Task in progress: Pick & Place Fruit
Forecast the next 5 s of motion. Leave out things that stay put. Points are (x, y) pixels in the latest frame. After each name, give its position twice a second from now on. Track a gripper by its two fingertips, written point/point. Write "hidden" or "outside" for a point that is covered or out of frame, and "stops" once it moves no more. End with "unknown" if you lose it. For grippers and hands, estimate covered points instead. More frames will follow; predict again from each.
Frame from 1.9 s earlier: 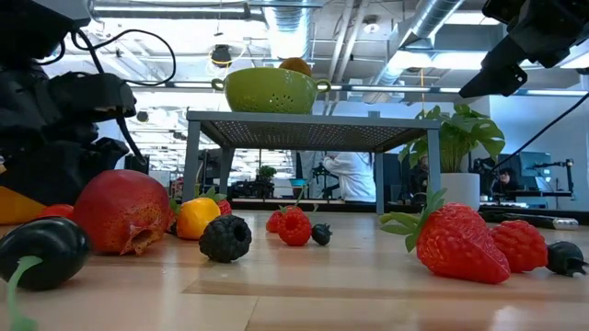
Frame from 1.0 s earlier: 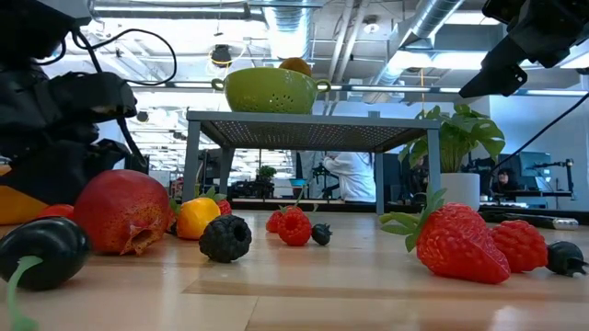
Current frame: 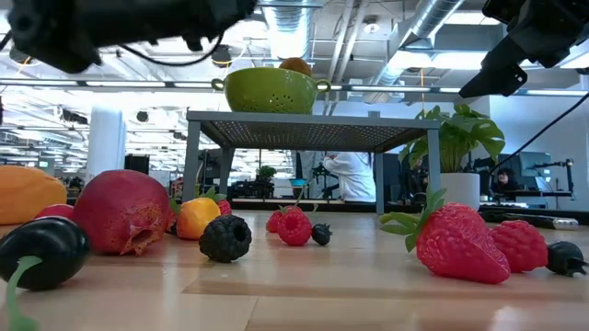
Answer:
red pomegranate: (121, 212) (121, 212) (121, 212) (121, 212) (121, 212) (121, 212) (121, 212) (121, 212) (121, 212) (121, 212) (143, 212)
red cherry: (59, 227) (59, 227) (59, 227) (59, 227) (59, 227) (59, 227) (59, 227) (59, 227) (59, 227) (61, 227) (81, 228)
robot's left gripper: (254, 7)/outside (258, 45)/(264, 40) (262, 27)/(264, 12) (217, 37)/(194, 19) (155, 115)/(116, 107) (126, 179)/(83, 179) (103, 231)/(54, 238) (91, 232)/(33, 238) (100, 230)/(18, 236) (114, 219)/(53, 223) (119, 241)/(59, 251)

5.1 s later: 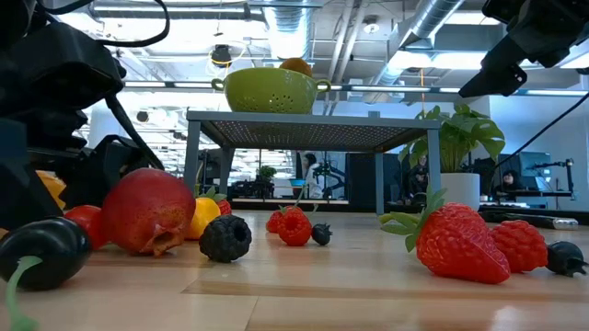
robot's left gripper: (120, 237)/(61, 246) (114, 237)/(81, 243) (112, 237)/(84, 242) (125, 170)/(98, 163) outside (257, 29)/(260, 21) (256, 53)/(260, 47) (256, 60)/(260, 55) (255, 60)/(261, 52) outside (116, 39)/(58, 21)

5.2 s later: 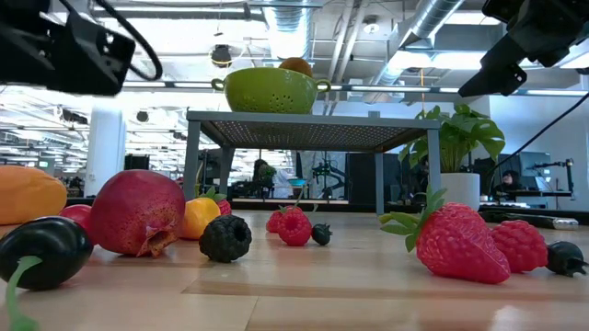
red cherry: (81, 227) (81, 227) (81, 227) (81, 227) (81, 227) (102, 164) (132, 69) (240, 10) (243, 21) (245, 28) hidden
robot's left gripper: (115, 84)/(57, 71) (117, 163)/(26, 154) (108, 238)/(30, 254) (115, 237)/(56, 250) (114, 235)/(76, 243) (110, 221)/(76, 224) (218, 10)/outside outside (255, 31)/(261, 24) stops

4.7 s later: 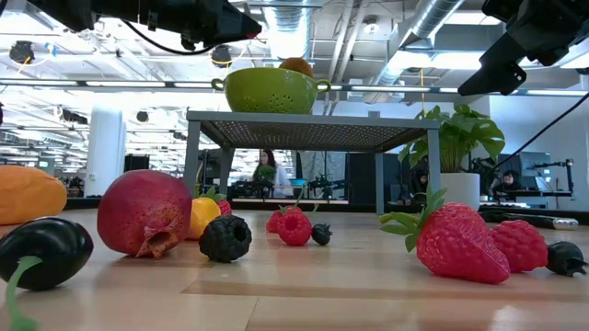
robot's left gripper: (255, 33)/(261, 28) (249, 21)/(259, 10) outside (155, 47)/(112, 19) (143, 154)/(101, 158) (157, 198)/(124, 213) (160, 202)/(126, 214) (162, 221)/(127, 236) (158, 223)/(133, 234) (157, 223)/(136, 233) (171, 160)/(153, 160)

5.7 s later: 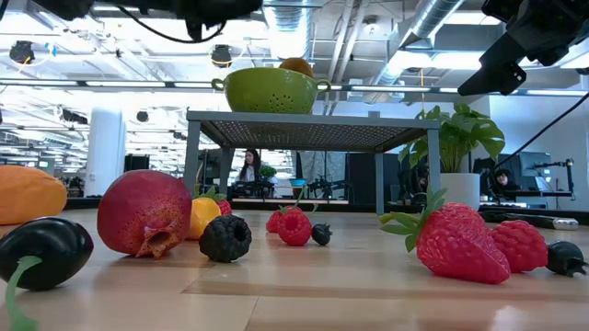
robot's left gripper: (259, 6)/outside (259, 54)/(264, 49) (258, 59)/(264, 54) (261, 43)/(266, 31) (236, 16)/outside (189, 69)/(168, 49) (180, 172)/(161, 176) (184, 206)/(175, 211) (183, 221)/(175, 228) stops

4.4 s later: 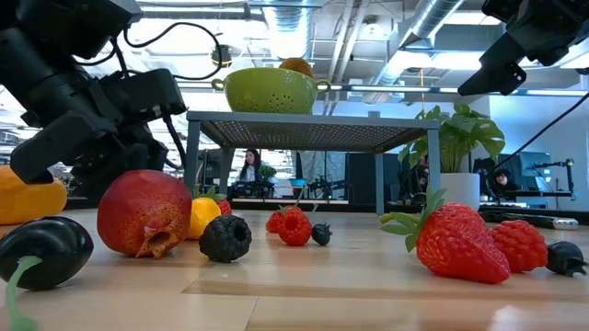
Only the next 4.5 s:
orange cherry: hidden hidden (163, 147) hidden (247, 43) hidden hidden hidden hidden hidden
robot's left gripper: (181, 223)/(176, 227) (181, 224)/(177, 227) (186, 170)/(181, 166) outside (259, 18)/(262, 10) (256, 56)/(260, 52) (254, 60)/(261, 52) (259, 36)/(261, 17) (227, 1)/outside (211, 124)/(181, 131)

